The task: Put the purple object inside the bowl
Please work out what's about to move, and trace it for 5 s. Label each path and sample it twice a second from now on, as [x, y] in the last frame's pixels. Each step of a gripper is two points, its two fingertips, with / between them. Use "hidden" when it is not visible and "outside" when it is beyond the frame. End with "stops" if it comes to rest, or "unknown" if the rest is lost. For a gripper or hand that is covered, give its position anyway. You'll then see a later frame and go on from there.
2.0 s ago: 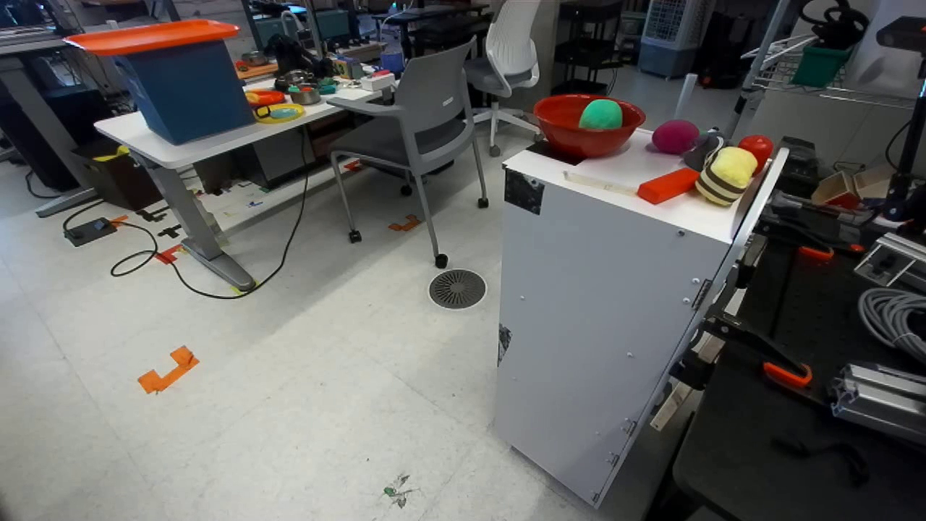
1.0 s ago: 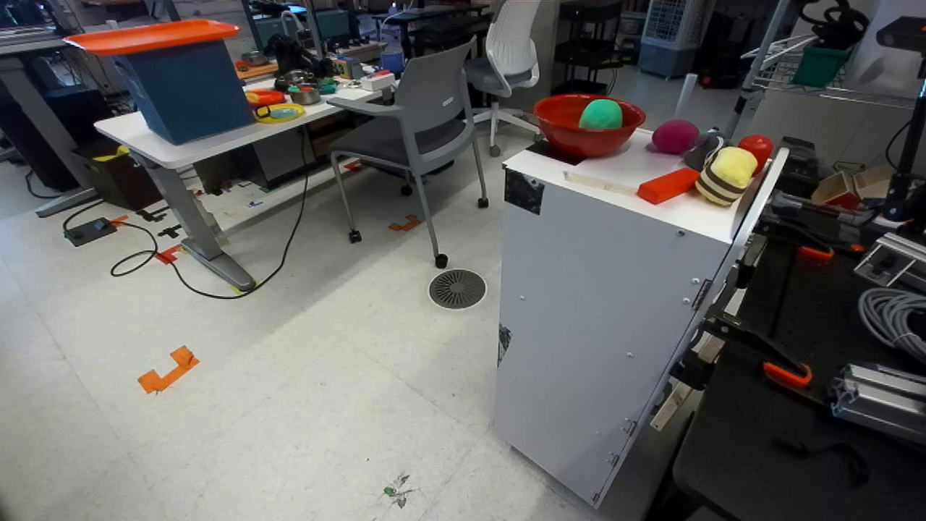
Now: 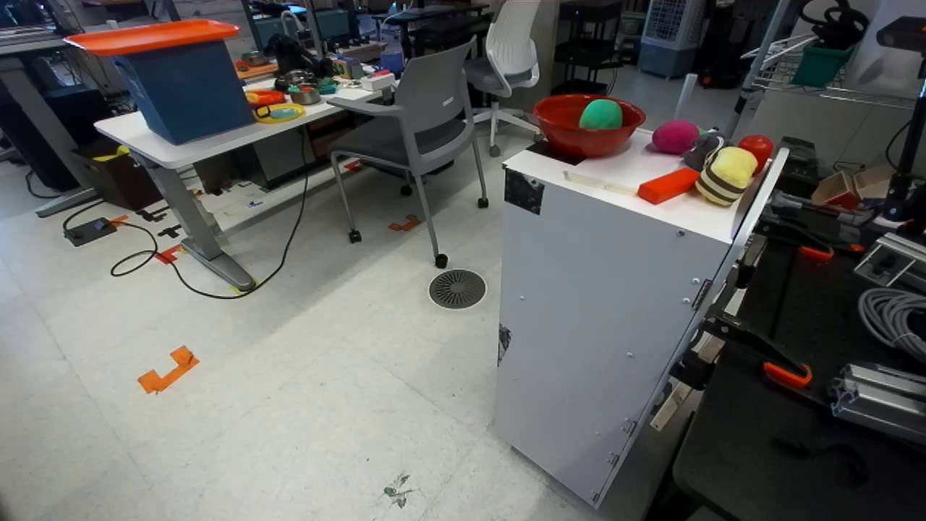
black robot gripper: [715, 19]/[752, 23] [719, 50]/[755, 57] [727, 71]/[760, 78] [728, 66]/[762, 71] [728, 56]/[764, 60] [720, 52]/[755, 54] [709, 50]/[742, 53] [700, 57]/[732, 61] [697, 64]/[723, 71] [694, 78]/[715, 93] [693, 83]/[713, 101]

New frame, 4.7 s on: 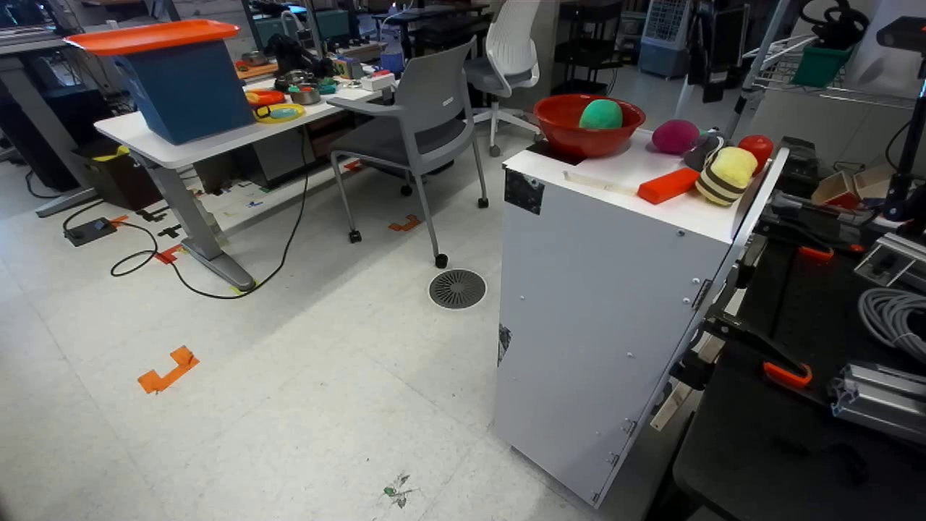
black robot gripper: [693, 82]/[712, 100] [693, 83]/[714, 101] [693, 84]/[716, 103] [689, 82]/[711, 104] [670, 92]/[694, 116] [656, 104]/[684, 129] [657, 111]/[687, 136] [658, 118]/[691, 142] [664, 123]/[696, 148] [673, 124]/[698, 146] [680, 124]/[692, 137]

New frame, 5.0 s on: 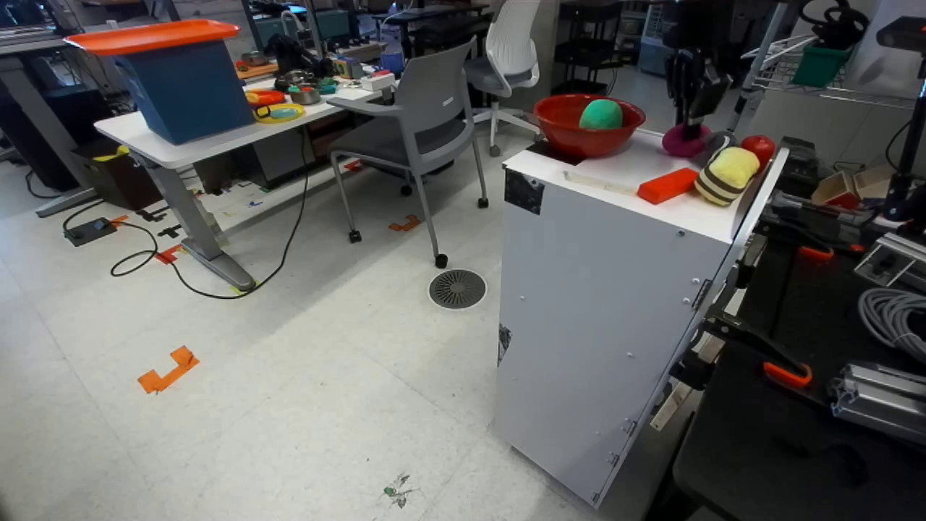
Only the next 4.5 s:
purple plush radish with green leaves: [690, 142] [707, 122] [724, 103] [730, 70] [720, 37] [668, 17] [608, 38] [588, 78] [579, 97] [579, 97]
black robot gripper: [680, 124]/[692, 137] [696, 105]/[705, 117] [713, 86]/[719, 97] [720, 51]/[724, 61] [725, 23]/[728, 33] outside [595, 17]/[598, 29] [574, 17]/[601, 24] [564, 16]/[602, 20] [564, 6]/[602, 10]

